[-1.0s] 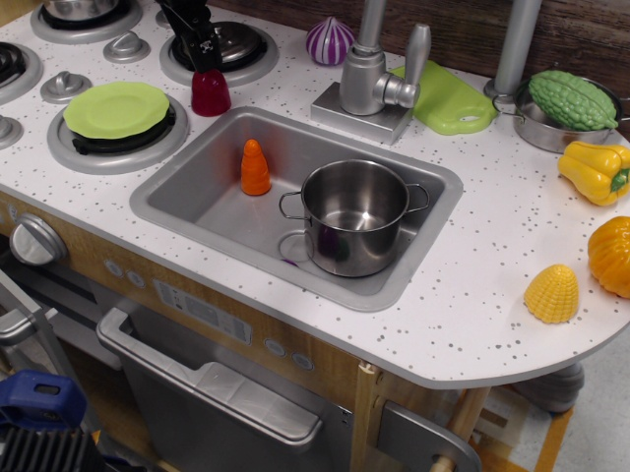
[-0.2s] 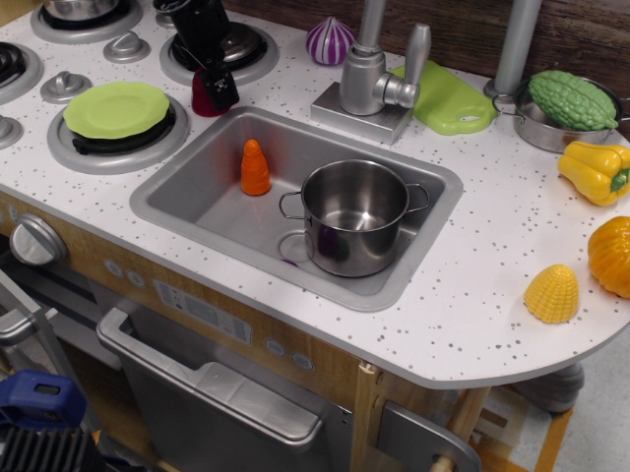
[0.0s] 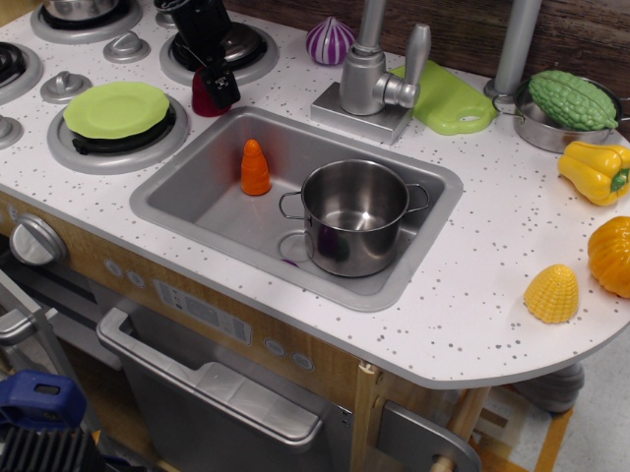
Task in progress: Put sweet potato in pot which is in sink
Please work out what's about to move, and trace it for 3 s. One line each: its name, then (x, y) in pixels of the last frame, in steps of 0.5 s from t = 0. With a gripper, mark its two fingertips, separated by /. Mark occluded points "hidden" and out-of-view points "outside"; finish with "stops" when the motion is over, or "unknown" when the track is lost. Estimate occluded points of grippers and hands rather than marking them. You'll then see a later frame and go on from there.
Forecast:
dark red toy sweet potato: (211, 93) (210, 94) (223, 80) (264, 110) (319, 156) (347, 176) (366, 227)
black robot gripper: (227, 106)/(201, 78) (225, 109)/(202, 84) (241, 97)/(216, 71) (286, 125)/(249, 103) (344, 169)/(299, 150) (376, 187)/(322, 170) (386, 192)/(325, 173)

